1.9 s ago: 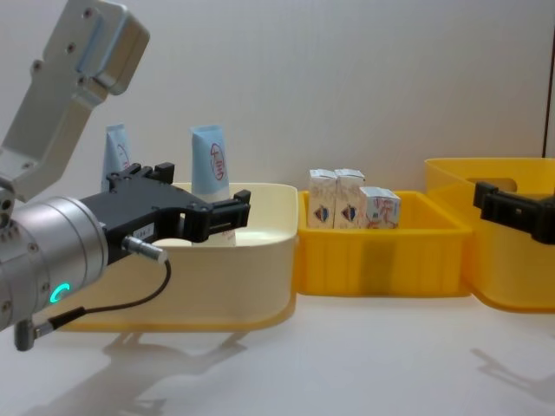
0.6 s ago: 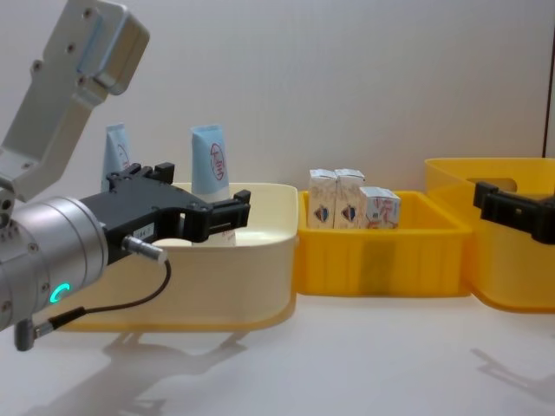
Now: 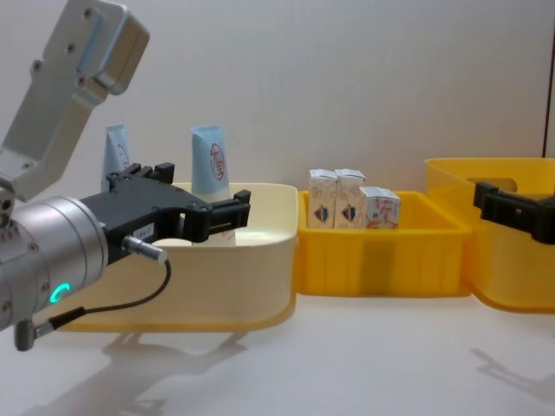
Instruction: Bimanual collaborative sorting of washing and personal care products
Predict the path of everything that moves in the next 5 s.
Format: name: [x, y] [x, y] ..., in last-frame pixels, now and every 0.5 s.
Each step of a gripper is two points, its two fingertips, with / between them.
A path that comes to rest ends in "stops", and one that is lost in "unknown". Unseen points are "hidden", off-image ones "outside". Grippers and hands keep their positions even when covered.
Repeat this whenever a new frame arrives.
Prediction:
right gripper: [478, 194]/[553, 191] [478, 194]/[553, 191] [478, 194]/[553, 191] [470, 192]/[547, 188] [427, 173]/[505, 169] [380, 137]/[457, 140] [367, 142]/[442, 148] [354, 155]/[427, 163] [343, 179]/[415, 186] [334, 196]/[405, 204] [338, 203]/[396, 207]

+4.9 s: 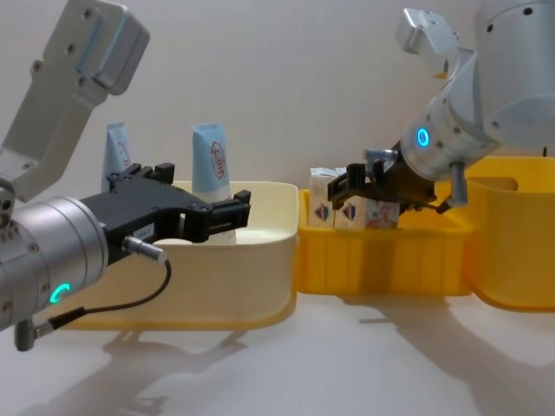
red and white patterned box: [377, 231] [366, 231] [364, 225] [363, 170] [384, 90] hidden hidden hidden hidden hidden hidden
left gripper: [167, 171]/[245, 198] [167, 171]/[245, 198] [167, 171]/[245, 198] [167, 171]/[245, 198] [167, 171]/[245, 198] [167, 171]/[245, 198] [167, 171]/[245, 198] [167, 171]/[245, 198] [170, 166]/[246, 192] [176, 164]/[248, 183] [186, 157]/[255, 172]
right gripper: [336, 202]/[400, 207] [347, 205]/[382, 208] [347, 198]/[382, 201] [346, 135]/[382, 139] [369, 51]/[404, 55] [426, 57]/[454, 62] [482, 64]/[505, 69] [538, 70]/[553, 76] [539, 81]/[553, 87] [540, 85]/[553, 90] [541, 86]/[553, 91]

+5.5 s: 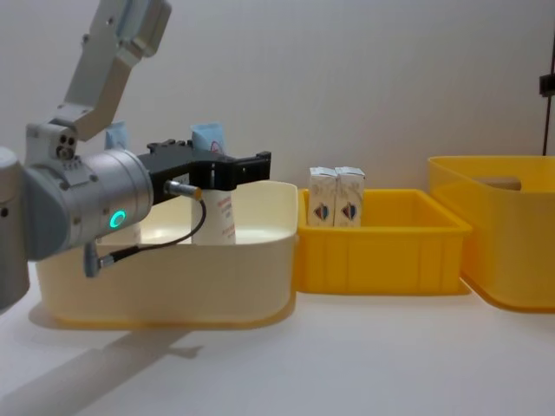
blue and white tube: [212, 207] [217, 207] [223, 206] [228, 205] [232, 200] [236, 179] [241, 92] [269, 22] [287, 3] [295, 1] [299, 1]
left gripper: [198, 146]/[266, 160] [208, 147]/[266, 159] [227, 149]/[261, 157] [238, 150]/[253, 155] [242, 145]/[250, 149] [243, 124]/[251, 127] [246, 34]/[255, 37] outside outside outside outside
right gripper: [541, 86]/[553, 91] [541, 86]/[553, 91] [541, 86]/[553, 91] [541, 86]/[553, 91] [541, 86]/[553, 91] [541, 86]/[553, 91] [540, 85]/[553, 90] [520, 79]/[553, 84] [489, 80]/[553, 77] [453, 82]/[518, 77] [406, 74]/[465, 70]

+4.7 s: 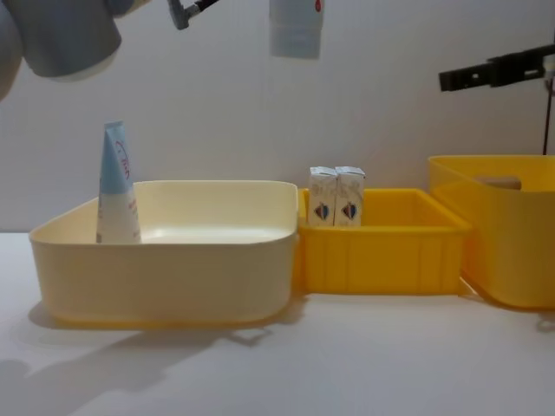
blue and white tube: [297, 1] [300, 2] [302, 3] [300, 5] [301, 6] [301, 8] [301, 9] [299, 9] [298, 9] [304, 8] [343, 4]
right gripper: [441, 82]/[503, 77] [389, 69]/[446, 67] [339, 50]/[385, 60] [307, 39]/[347, 60] [295, 38]/[331, 52] [283, 39]/[315, 44] [272, 39]/[300, 36] [267, 38]/[287, 36] [266, 37]/[283, 36] [273, 36]/[289, 35] [314, 31]/[329, 31]

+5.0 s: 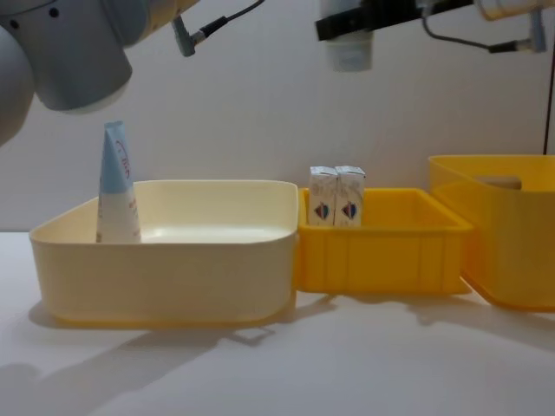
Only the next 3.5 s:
blue and white tube: [347, 3] [429, 7] [479, 60] [509, 144] [533, 212] hidden hidden hidden
large yellow bin: [519, 232] [519, 232] [519, 232] [520, 231] [522, 231] [528, 231] stops
right gripper: [318, 30]/[334, 30] [401, 38]/[416, 37] [461, 74]/[476, 71] [506, 127]/[520, 124] [542, 170]/[553, 166] outside outside outside

